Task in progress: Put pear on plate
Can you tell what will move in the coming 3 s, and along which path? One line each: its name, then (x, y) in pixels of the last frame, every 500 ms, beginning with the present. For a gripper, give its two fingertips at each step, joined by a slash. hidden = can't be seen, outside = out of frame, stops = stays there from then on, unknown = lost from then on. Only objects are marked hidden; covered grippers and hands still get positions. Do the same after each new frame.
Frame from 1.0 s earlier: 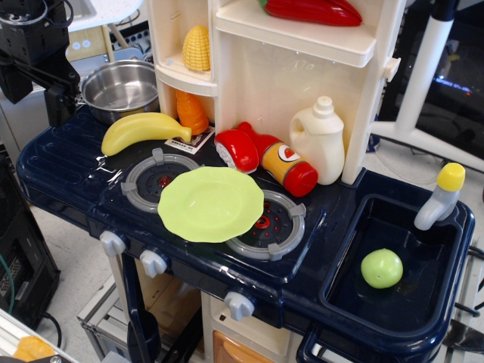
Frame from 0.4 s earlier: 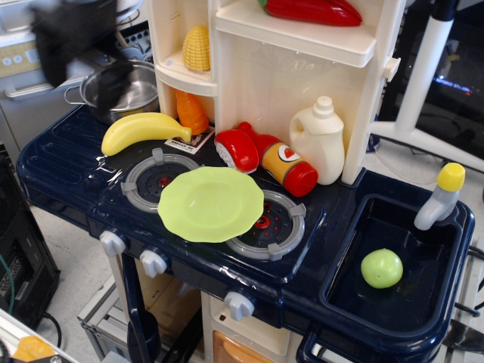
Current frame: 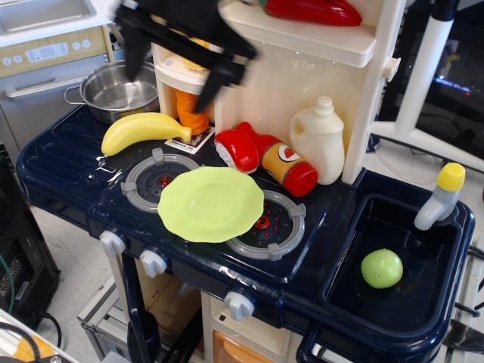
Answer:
light green toy pear: (382, 268) (382, 268) (382, 268) (382, 268) (382, 268) (364, 243) (335, 201)
black robot gripper: (131, 79)/(197, 112) (281, 178)/(339, 193) (431, 272)/(481, 265) (406, 276)/(457, 269) (366, 275)/(417, 268) (345, 255)/(394, 253) (311, 217)/(358, 225)

